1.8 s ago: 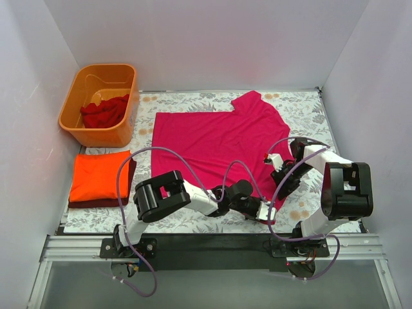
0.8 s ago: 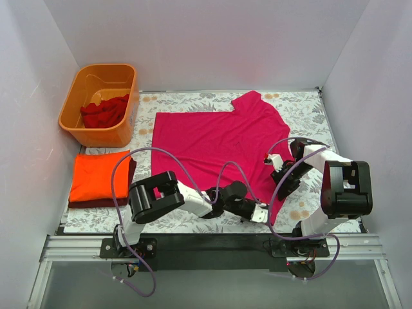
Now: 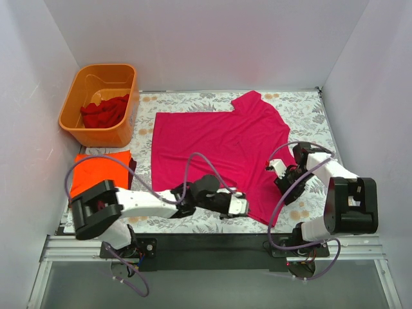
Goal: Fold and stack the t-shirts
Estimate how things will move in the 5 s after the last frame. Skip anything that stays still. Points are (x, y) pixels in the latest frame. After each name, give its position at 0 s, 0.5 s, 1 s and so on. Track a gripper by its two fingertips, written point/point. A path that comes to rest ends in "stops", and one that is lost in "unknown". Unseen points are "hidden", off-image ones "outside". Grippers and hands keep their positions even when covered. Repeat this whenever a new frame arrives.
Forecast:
magenta t-shirt: (226, 154) (227, 155) (228, 156) (232, 163) (232, 164) (232, 164) (228, 162) stops
robot's left gripper: (250, 211)/(250, 216) (193, 173)/(195, 176) (163, 185)/(165, 187) (154, 198)/(156, 199) (170, 149)/(173, 151) (176, 115)/(179, 116) (172, 120)/(174, 121) (165, 119)/(168, 120) (159, 106)/(170, 108) (156, 107)/(167, 109) (155, 113)/(165, 115)
robot's right gripper: (286, 204)/(287, 202) (286, 180)/(287, 178) (286, 183)/(288, 181) (300, 197)/(301, 196) (290, 156)/(293, 153) (284, 116)/(286, 115) (282, 123)/(284, 122) (280, 123)/(283, 121) (277, 112)/(285, 108) (272, 115)/(279, 112) (273, 114)/(274, 113)

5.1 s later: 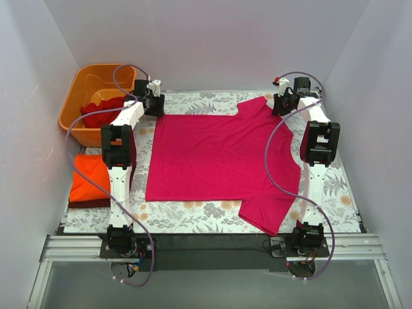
magenta t-shirt: (226, 162) (226, 162) (225, 162) (224, 162) (224, 164) (225, 166) (225, 169) stops
robot's left gripper: (156, 114)/(164, 115) (162, 114)/(163, 114) (159, 112)/(160, 112) (154, 111)/(155, 111) (154, 115)/(155, 115) (152, 118)/(153, 118) (152, 131)/(153, 132) (155, 143)/(155, 144) (154, 149)/(155, 150) (154, 149)/(155, 150) (153, 145)/(157, 149)
robot's right gripper: (273, 114)/(273, 114) (272, 114)/(272, 114) (274, 108)/(274, 108) (277, 109)/(277, 109) (279, 108)/(279, 108) (281, 113)/(281, 113) (282, 132)/(282, 132) (283, 139)/(283, 139) (283, 142)/(283, 142) (282, 140)/(282, 140) (281, 145)/(283, 142)

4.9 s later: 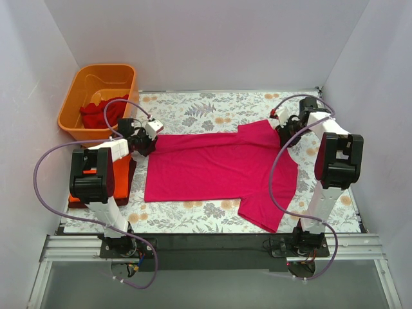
robot's left gripper: (153, 146)/(155, 149) (182, 104)/(188, 108) (225, 125)/(232, 127) (231, 127)/(239, 128) (239, 127)/(245, 129) (241, 126)/(242, 127) (239, 134)/(240, 134) (240, 133)/(241, 133) (238, 151)/(239, 151) (239, 154)/(241, 157) (225, 134)/(227, 137)
robot's right gripper: (281, 147)/(282, 145) (278, 112)/(282, 108) (271, 120)/(277, 117) (267, 121)/(273, 118) (264, 122)/(267, 120) (262, 125)/(262, 125) (265, 124)/(265, 124) (268, 130)/(268, 130) (269, 151)/(269, 151) (272, 159)/(272, 158) (280, 131)/(283, 129)

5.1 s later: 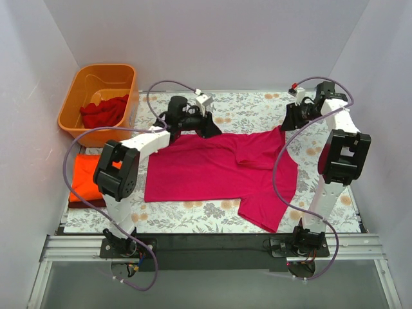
robot's left gripper: (219, 130)/(222, 133) (177, 132)/(182, 132) (167, 142)/(173, 142) (167, 140)/(173, 140) (167, 140)/(171, 140) (166, 151)/(170, 151) (165, 148)/(169, 149) (165, 143)/(169, 144) (162, 154)/(165, 155) (165, 133)/(169, 133) (163, 138)/(166, 138)
robot's right gripper: (279, 130)/(283, 129) (276, 134)/(281, 134) (288, 135)/(288, 135) (292, 130)/(297, 128) (258, 128)/(260, 126) (240, 139)/(242, 136) (241, 152)/(242, 150) (243, 150)/(244, 148) (245, 151)/(247, 148) (276, 132)/(279, 130) (284, 139)/(289, 137)

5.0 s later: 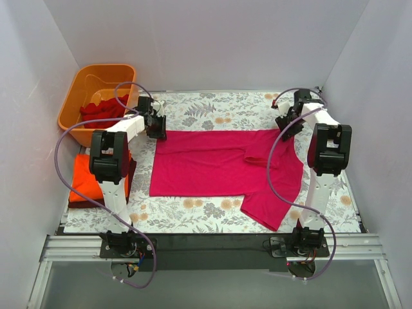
magenta t-shirt: (230, 171) (232, 158) stops
robot's left gripper: (163, 138)/(166, 138) (165, 128)/(169, 128) (165, 121)/(169, 122) (164, 133)/(169, 134) (164, 136)/(168, 136) (164, 147)/(169, 149) (161, 169)/(166, 172) (159, 169)/(165, 173) (158, 171)/(162, 175) (160, 176)/(161, 183) (161, 182)/(161, 185)
robot's right gripper: (284, 140)/(288, 138) (281, 127)/(287, 124) (274, 132)/(276, 131) (270, 145)/(272, 144) (267, 153)/(268, 152) (267, 162)/(271, 157) (283, 186)/(286, 176) (281, 197)/(283, 188) (282, 192)/(282, 192) stops

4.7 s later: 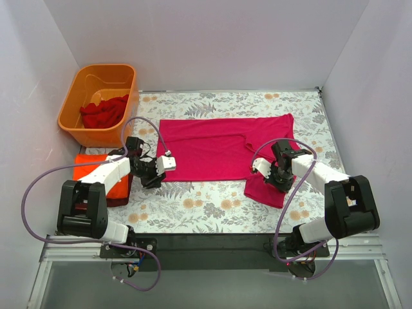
magenta t-shirt: (232, 156) (232, 156) (232, 156) (232, 156) (231, 157) (230, 156) (228, 151) (226, 146) (225, 144) stops
robot's left gripper: (160, 180)/(161, 186) (161, 183)/(161, 184) (159, 182)/(160, 187) (160, 176)/(161, 182) (160, 182)/(160, 183) (155, 172)/(155, 174) (157, 159)/(157, 161) (157, 151)/(158, 152) (159, 145)/(159, 146) (159, 144)/(159, 145) (157, 142)/(160, 147)
robot's right gripper: (281, 191)/(281, 191) (281, 192)/(281, 192) (281, 192)/(281, 192) (281, 192)/(281, 192) (282, 192)/(282, 192) (283, 182)/(283, 182) (281, 162)/(281, 162) (280, 147)/(280, 147) (275, 136)/(275, 136) (273, 130)/(273, 130) (276, 134)/(279, 126)

